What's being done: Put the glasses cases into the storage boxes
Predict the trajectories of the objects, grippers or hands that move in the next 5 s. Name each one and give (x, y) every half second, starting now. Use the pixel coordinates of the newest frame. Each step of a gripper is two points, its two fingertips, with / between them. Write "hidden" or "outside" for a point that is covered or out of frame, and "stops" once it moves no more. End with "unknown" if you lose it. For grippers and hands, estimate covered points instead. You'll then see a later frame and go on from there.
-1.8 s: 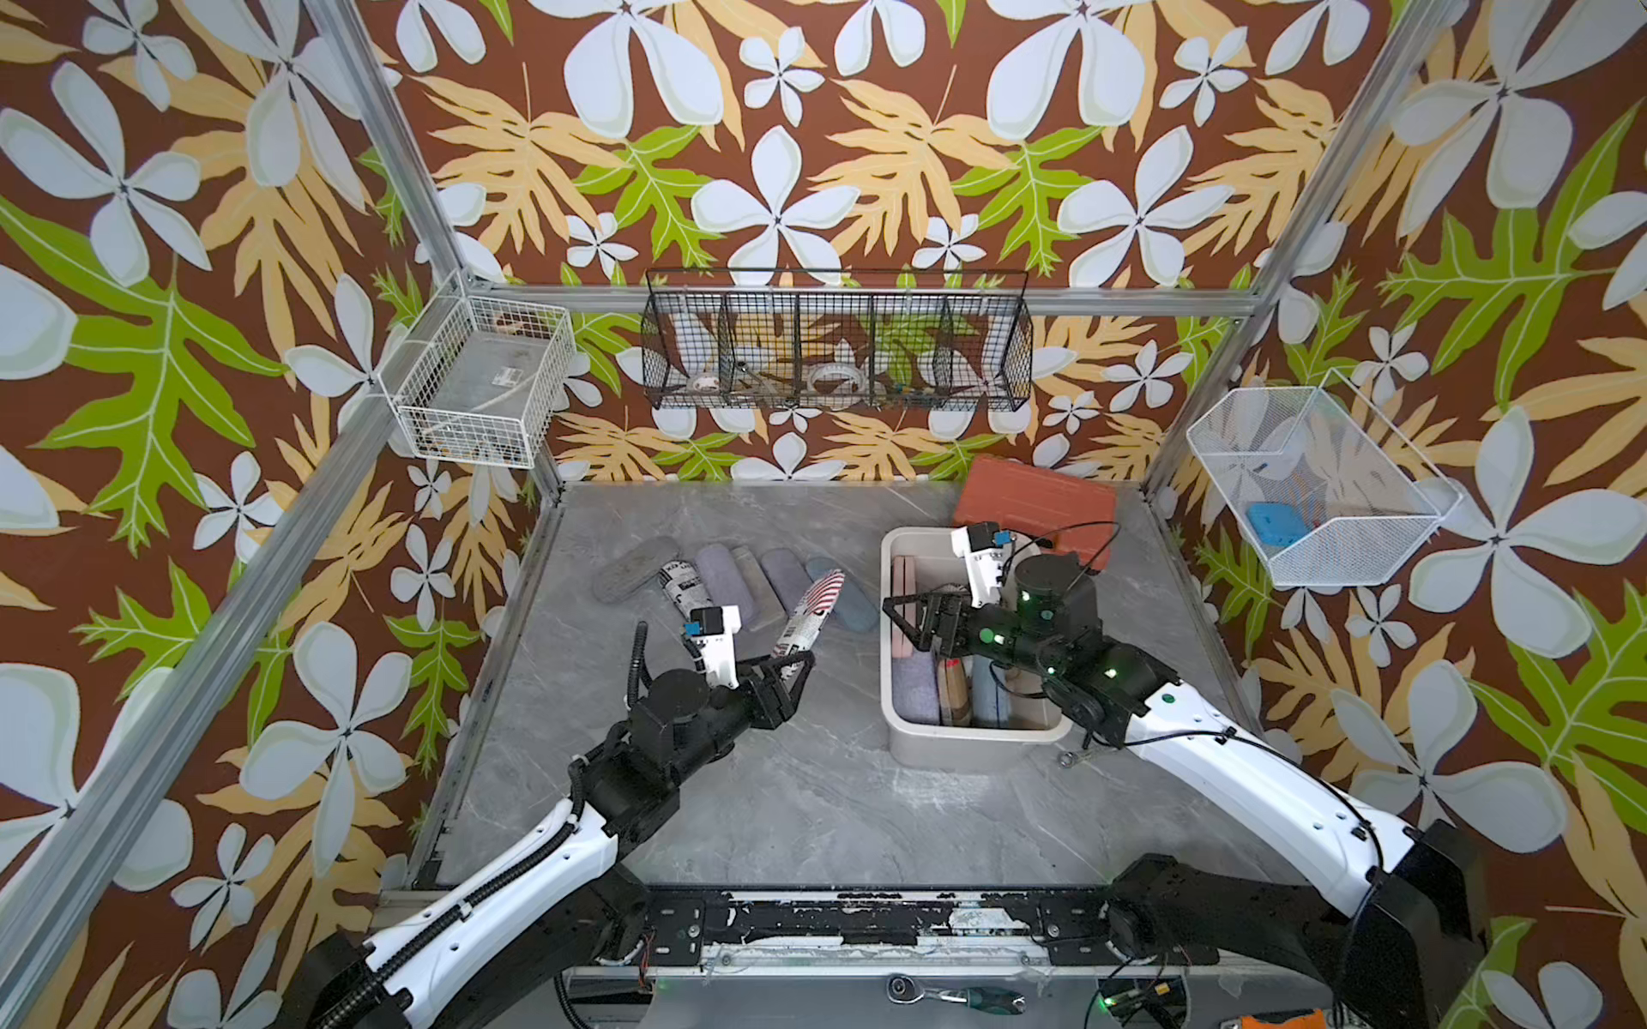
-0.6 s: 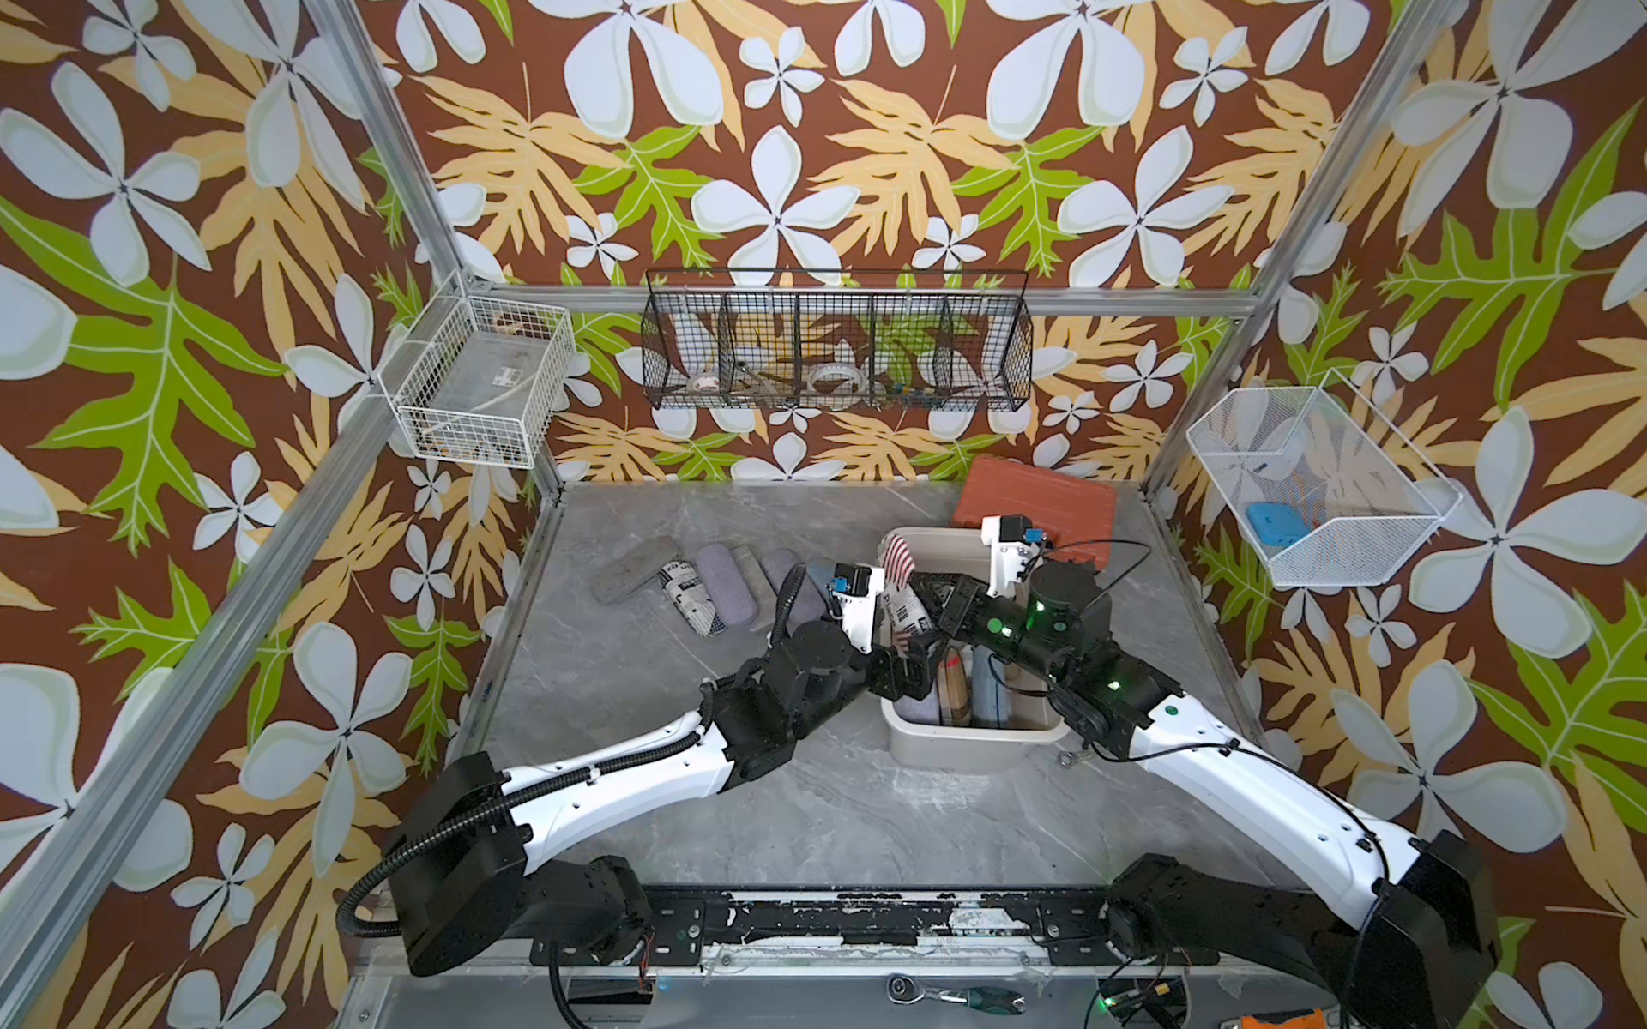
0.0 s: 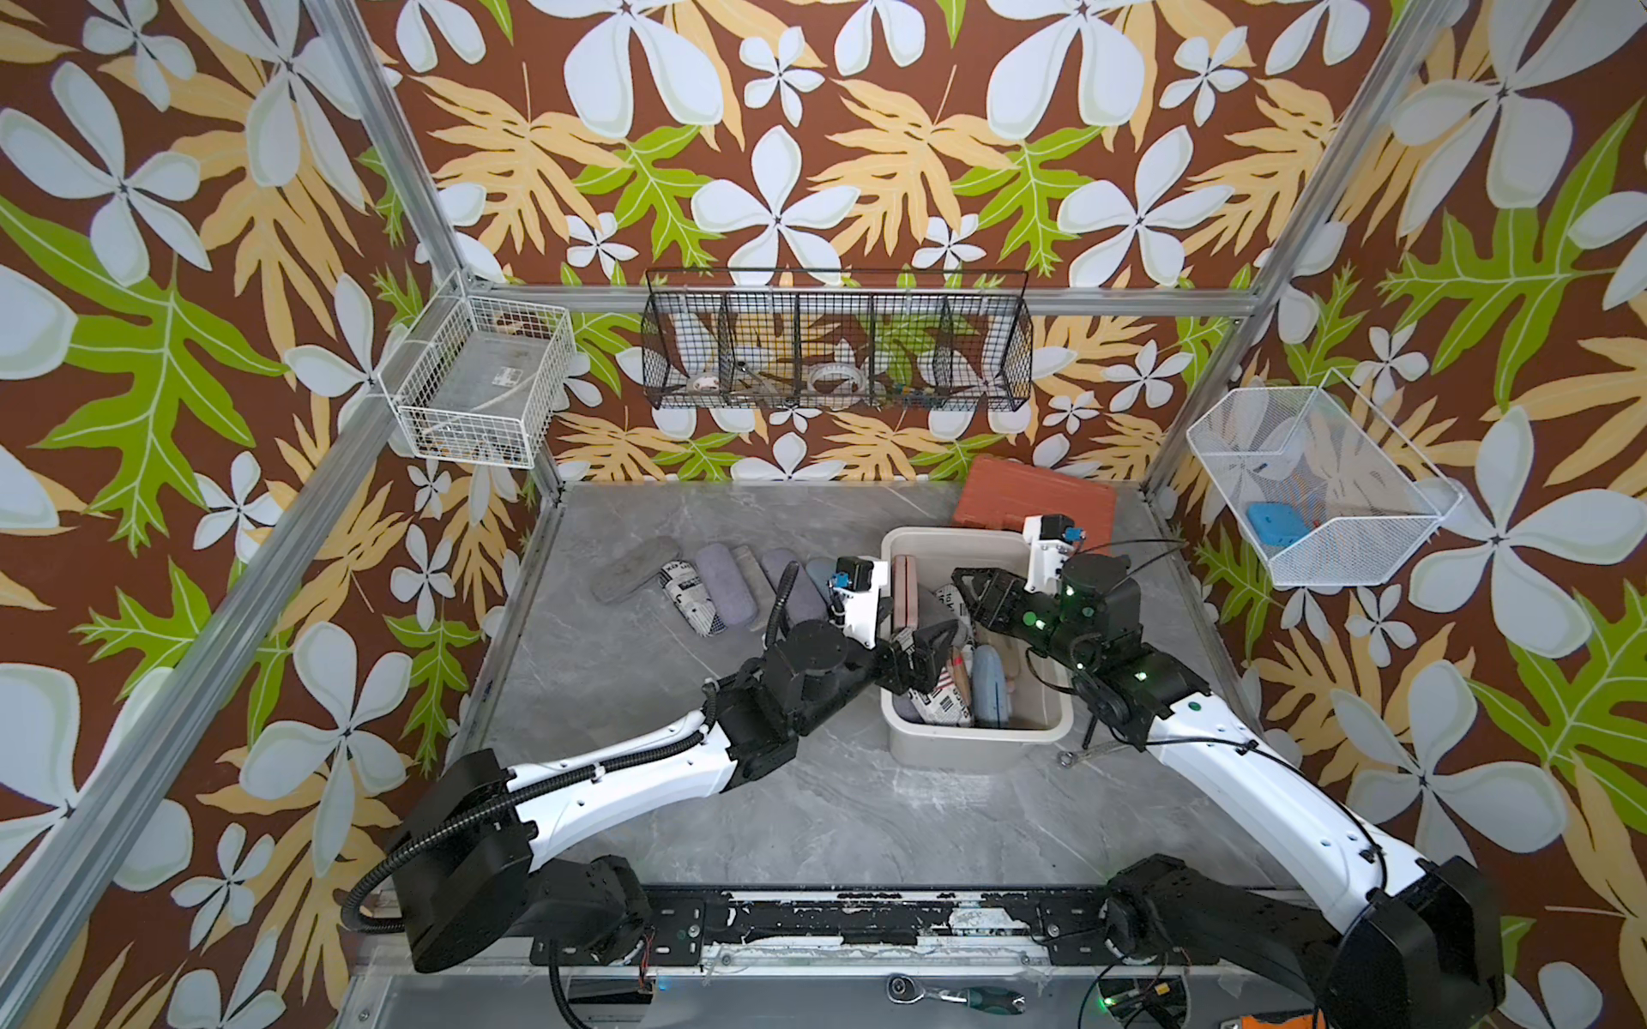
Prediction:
lavender fabric glasses case: (726, 584) (726, 584) (726, 584) (726, 584) (726, 584) hidden (731, 581) (772, 607) (790, 617) (799, 603) (879, 602)
robot's left gripper: (893, 601)/(955, 624) (728, 581)/(791, 567) (703, 625)/(763, 603) (689, 592)/(742, 565) (714, 589)/(759, 573) (714, 599)/(749, 589) (726, 605)/(764, 596) (779, 644)/(815, 650) (780, 643)/(815, 649) (760, 640)/(814, 644) (684, 679)/(730, 656)
robot's right gripper: (955, 573)/(974, 579) (894, 634)/(930, 626) (920, 650)/(956, 642) (930, 623)/(985, 612) (933, 629)/(987, 616) (936, 626)/(984, 614) (939, 615)/(986, 604) (855, 592)/(894, 585) (770, 597)/(798, 591) (775, 598)/(789, 595) (906, 523)/(922, 523)

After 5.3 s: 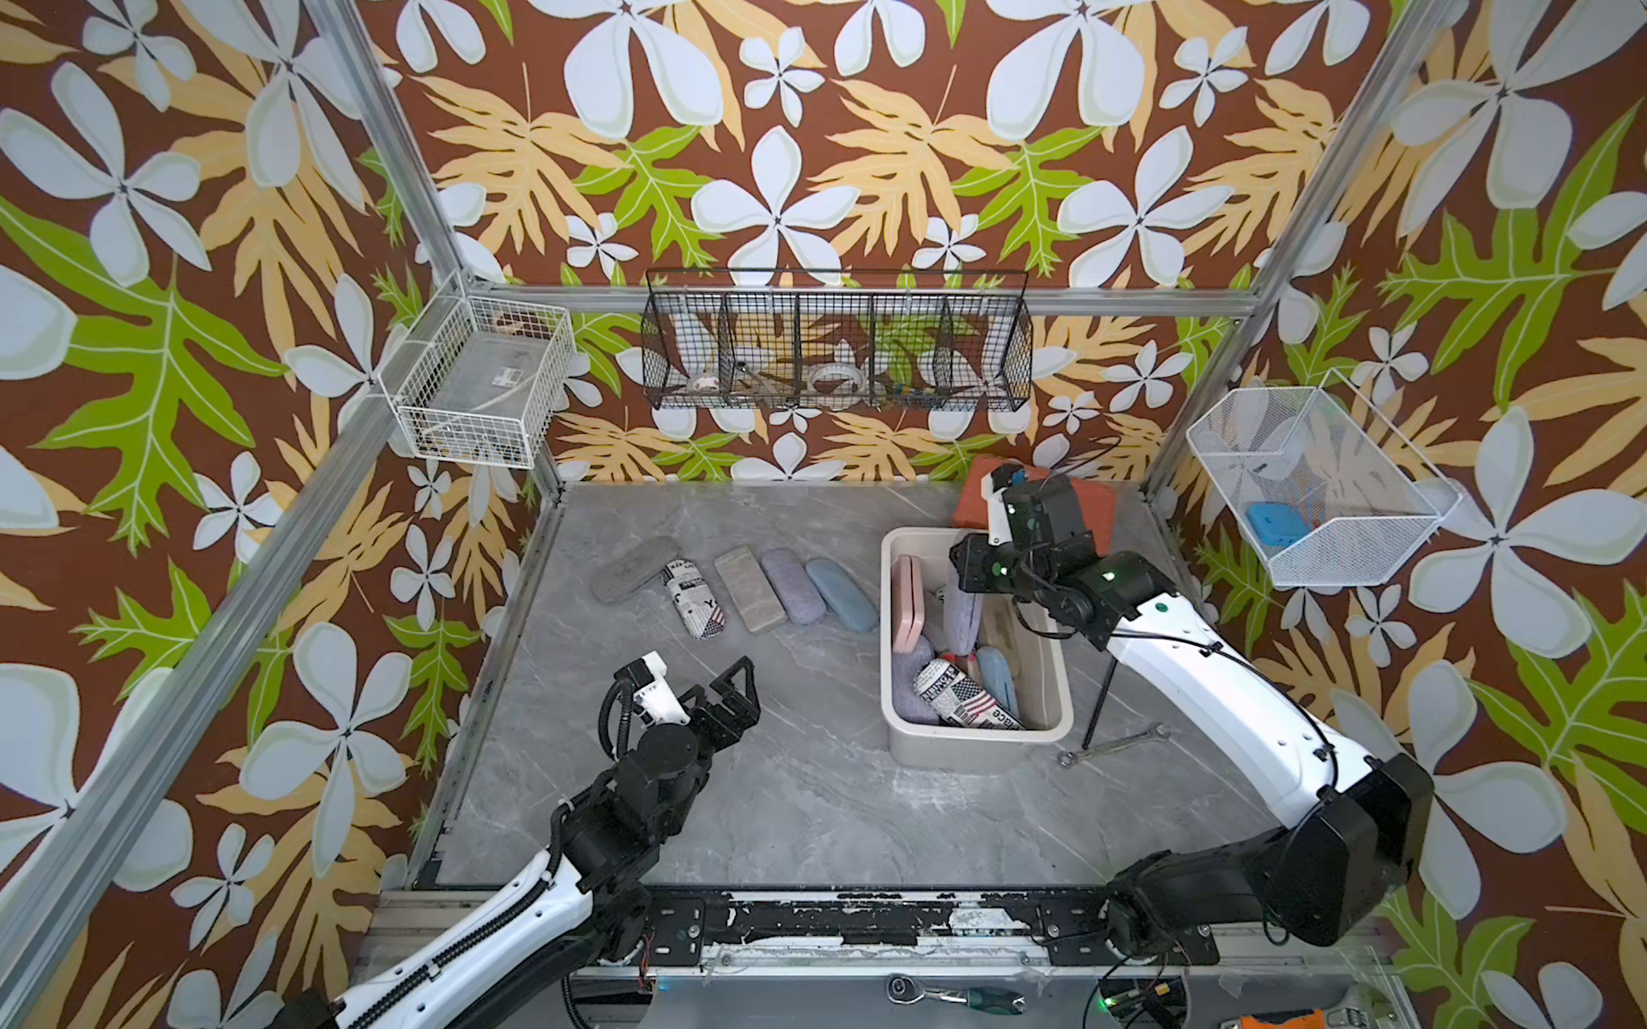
flag and newsprint glasses case: (692, 597) (692, 597) (692, 597) (692, 597) (692, 597) (692, 596) (695, 584) (703, 574) (759, 582) (802, 593) (840, 600)
robot's left gripper: (702, 688)/(748, 662) (719, 684)/(761, 658) (695, 659)/(745, 625) (670, 620)/(722, 590) (670, 609)/(720, 589) (684, 625)/(716, 613) (678, 640)/(713, 626) (697, 615)/(733, 602) (770, 616)/(805, 619) (819, 630)/(853, 638) (831, 634)/(863, 642)
robot's right gripper: (953, 552)/(968, 553) (921, 572)/(943, 573) (937, 583)/(976, 585) (948, 604)/(1001, 600) (955, 622)/(1006, 617) (960, 619)/(1011, 616) (961, 622)/(1011, 618) (976, 617)/(1028, 618) (950, 604)/(994, 602) (861, 592)/(888, 585) (829, 596)/(851, 590)

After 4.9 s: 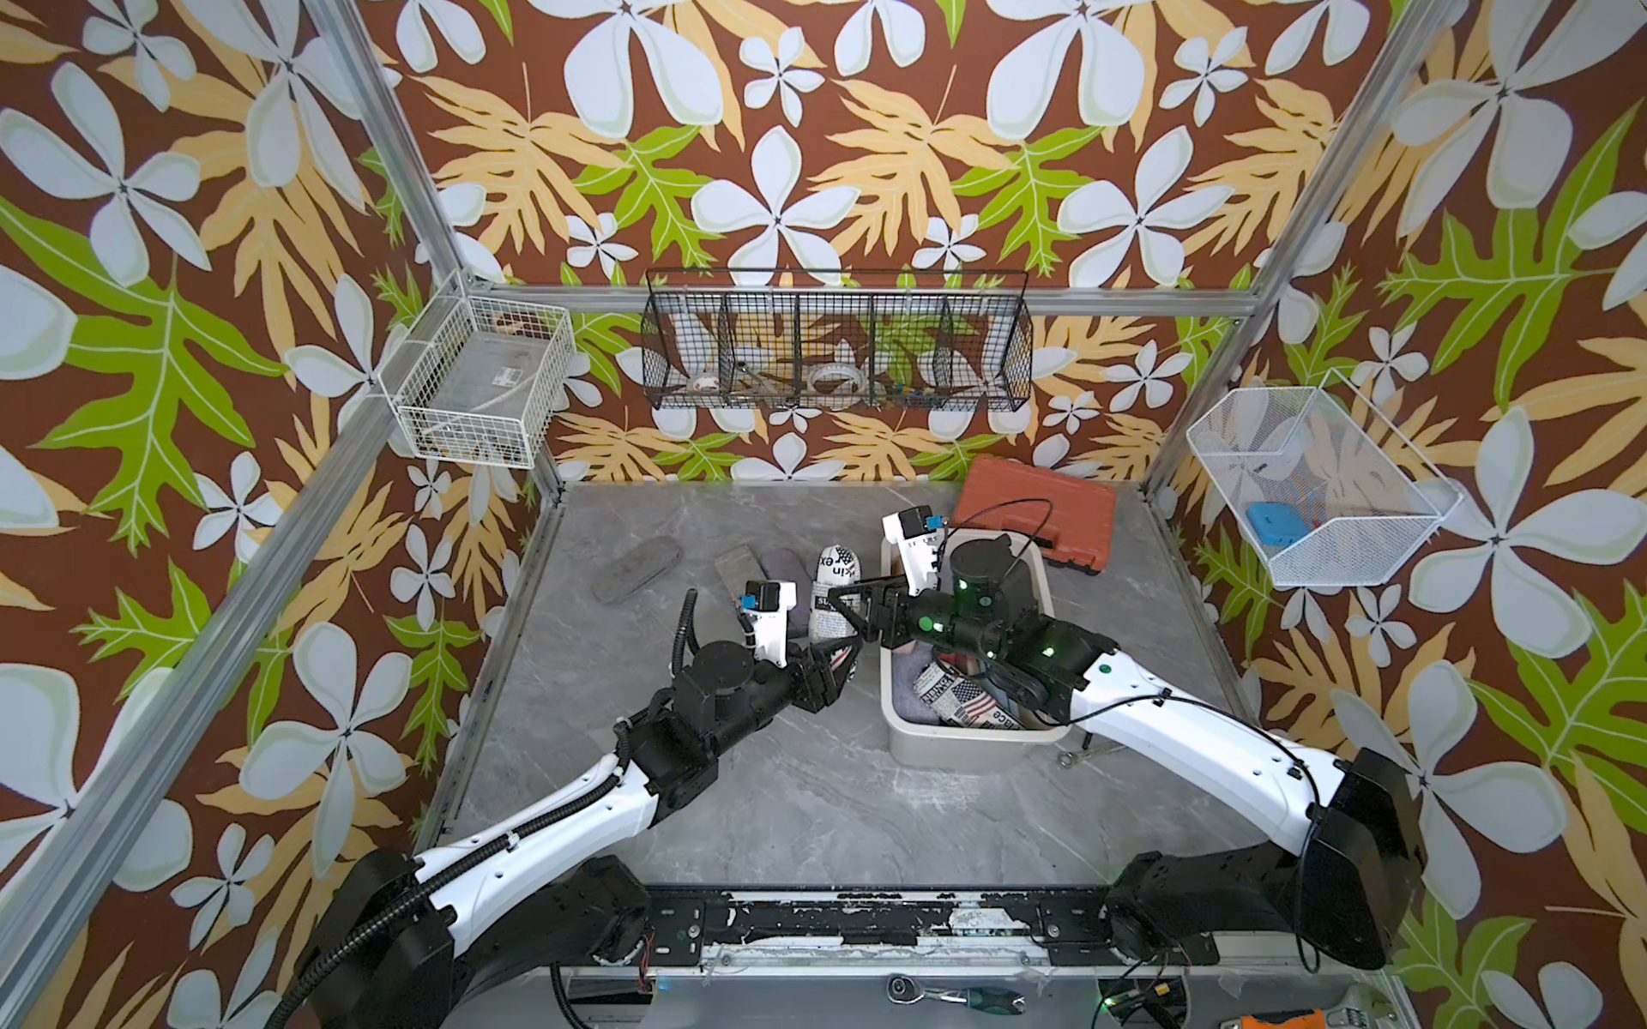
flag and newsprint glasses case: (834, 602) (858, 594) (883, 586) (970, 584) (997, 596) (986, 601) (979, 606) (970, 607) stops
robot's left gripper: (827, 631)/(859, 640) (825, 635)/(868, 647) (741, 659)/(794, 656) (701, 692)/(751, 674) (683, 706)/(736, 681) (695, 703)/(751, 680) (713, 689)/(770, 669) (733, 662)/(794, 642) (732, 615)/(792, 595) (727, 608)/(775, 592) (734, 613)/(779, 604)
robot's right gripper: (831, 594)/(855, 588) (832, 592)/(845, 589) (856, 561)/(870, 558) (962, 554)/(979, 551) (989, 576)/(1008, 574) (974, 576)/(997, 576) (940, 582)/(980, 584) (940, 592)/(968, 595) (953, 608)/(998, 609) (965, 627)/(1012, 626) (962, 629)/(1008, 627)

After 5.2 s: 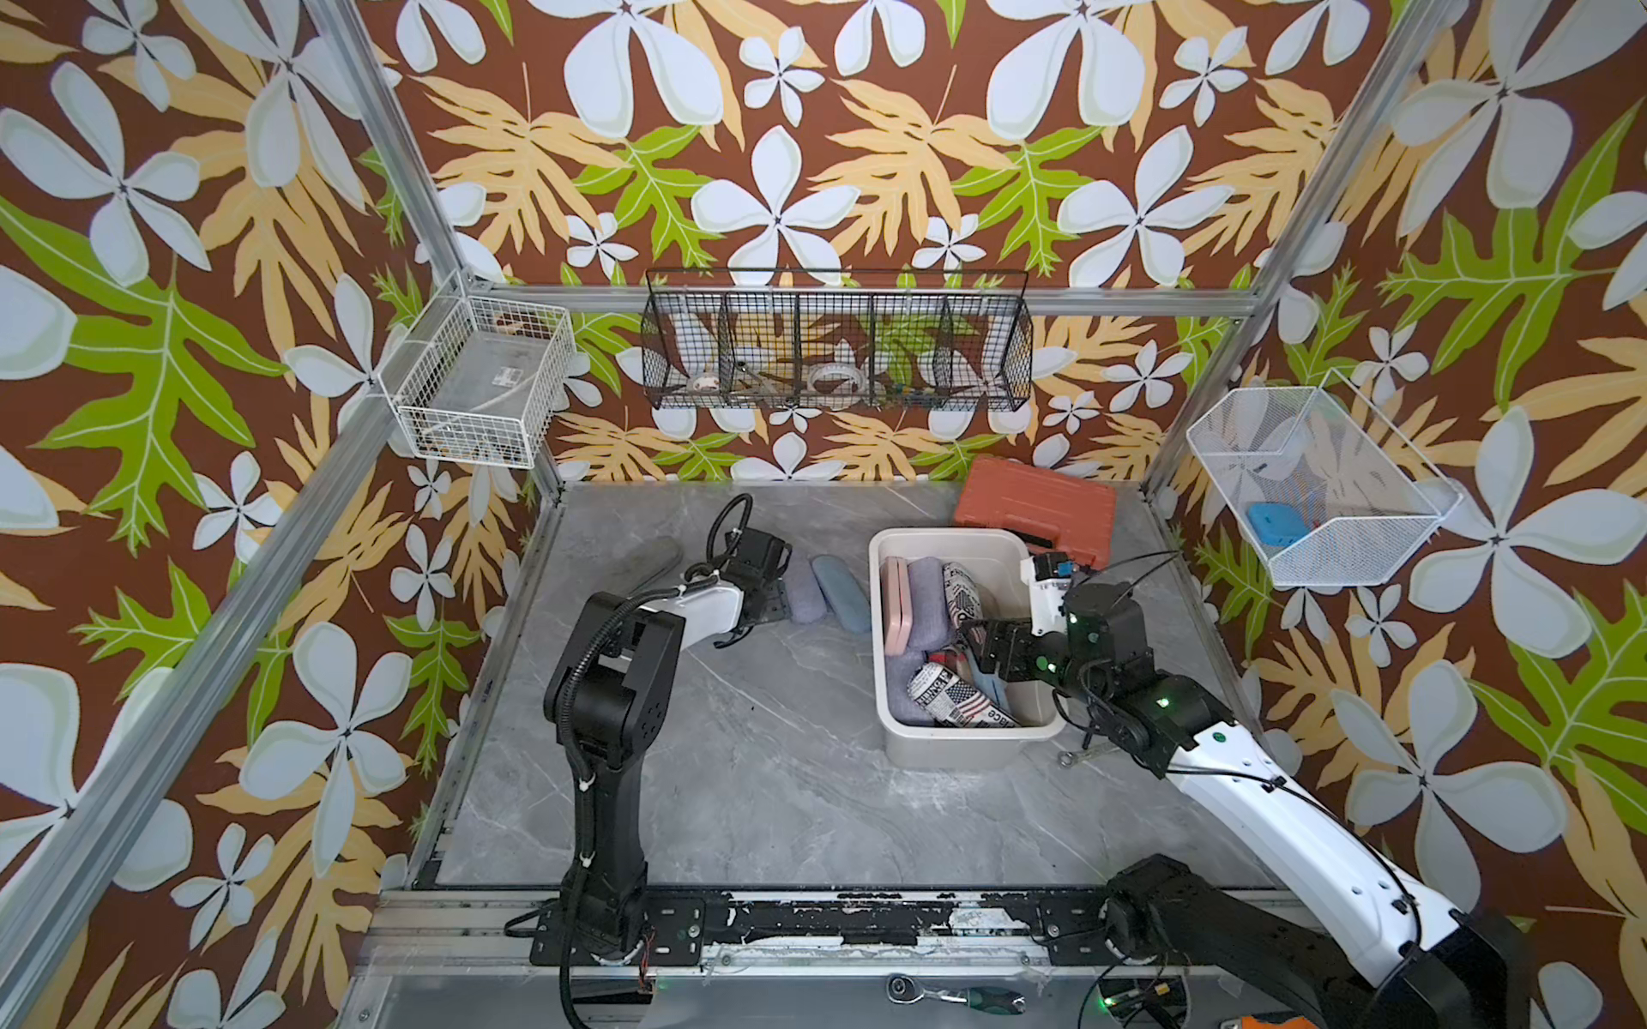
grey rectangular glasses case: (754, 589) (751, 589) (754, 589) (775, 594) (838, 585) (882, 591) (904, 595) (914, 597) (914, 597) (949, 590) (1009, 579)
robot's left gripper: (732, 612)/(774, 603) (721, 613)/(762, 604) (734, 613)/(776, 605) (759, 636)/(800, 629) (820, 617)/(861, 622) (858, 621)/(900, 631) (885, 629)/(928, 641) (891, 628)/(933, 641) (889, 627)/(934, 641) (852, 614)/(915, 628) (769, 625)/(837, 624)
robot's right gripper: (963, 627)/(1009, 626) (966, 629)/(1011, 627) (965, 633)/(1007, 632) (954, 634)/(994, 634) (958, 618)/(996, 620) (963, 602)/(998, 603) (944, 580)/(970, 582) (920, 585)/(938, 587) (919, 583)/(929, 585) (940, 550)/(953, 551) (993, 555)/(1013, 555)

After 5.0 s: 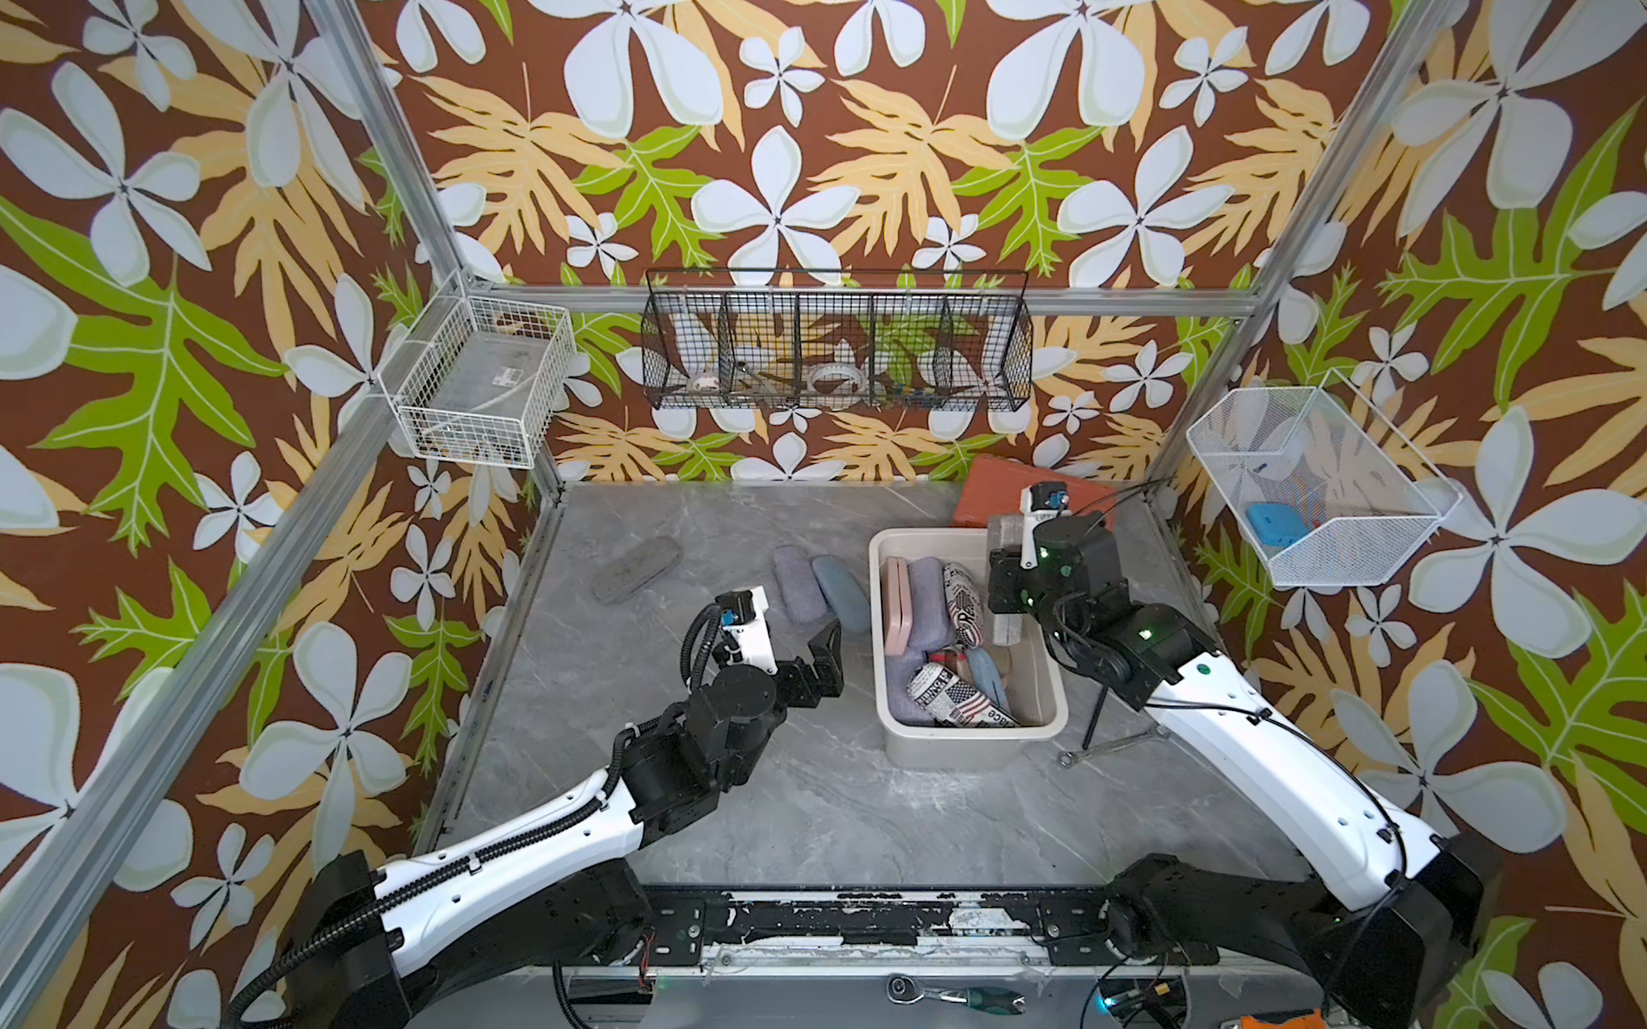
grey rectangular glasses case: (1009, 579) (1014, 615) stops
robot's left gripper: (769, 625)/(837, 624) (759, 633)/(828, 629) (757, 632)/(826, 627) (762, 631)/(830, 626) (758, 617)/(824, 607) (770, 594)/(828, 590) (777, 594)/(826, 592) (771, 601)/(813, 599) (770, 602)/(805, 601) (751, 618)/(789, 614) (790, 618)/(829, 619)
robot's right gripper: (993, 555)/(1013, 555) (998, 581)/(1021, 580) (986, 582)/(1017, 581) (976, 590)/(1007, 588) (970, 605)/(1017, 604) (973, 611)/(1023, 609) (971, 616)/(1022, 613) (968, 614)/(1017, 612) (967, 613)/(1016, 611) (964, 611)/(1010, 610) (936, 599)/(976, 599)

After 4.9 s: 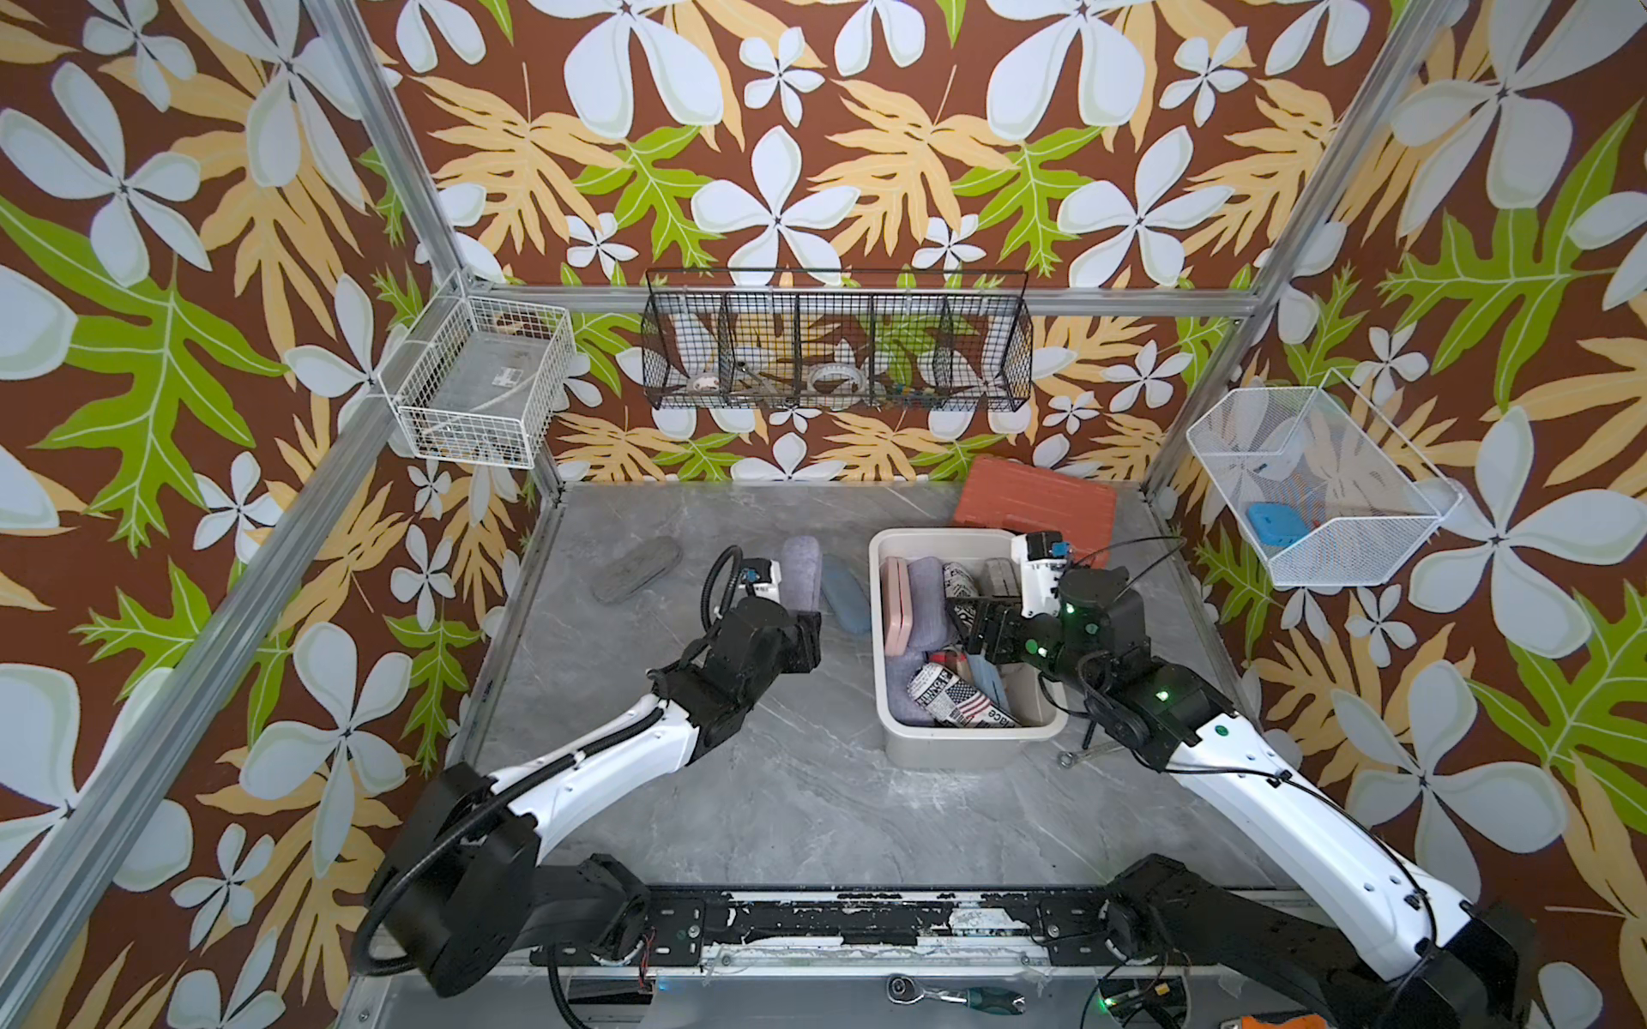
lavender fabric glasses case: (800, 579) (857, 592) (857, 592) (871, 589) (952, 618) (1021, 675) (1019, 679) (1008, 686) stops
robot's left gripper: (778, 619)/(818, 617) (838, 626)/(876, 635) (843, 627)/(880, 636) (827, 626)/(884, 643) (745, 636)/(805, 634) (736, 642)/(799, 634) (733, 648)/(796, 637) (729, 642)/(793, 628) (660, 592)/(721, 559) (629, 573)/(686, 558) (606, 552)/(662, 543)
robot's right gripper: (946, 603)/(988, 603) (857, 592)/(892, 585) (845, 590)/(869, 587) (856, 580)/(872, 577) (945, 583)/(969, 580) (1007, 642)/(1041, 637) (993, 628)/(1034, 623) (942, 637)/(982, 629) (939, 624)/(992, 611) stops

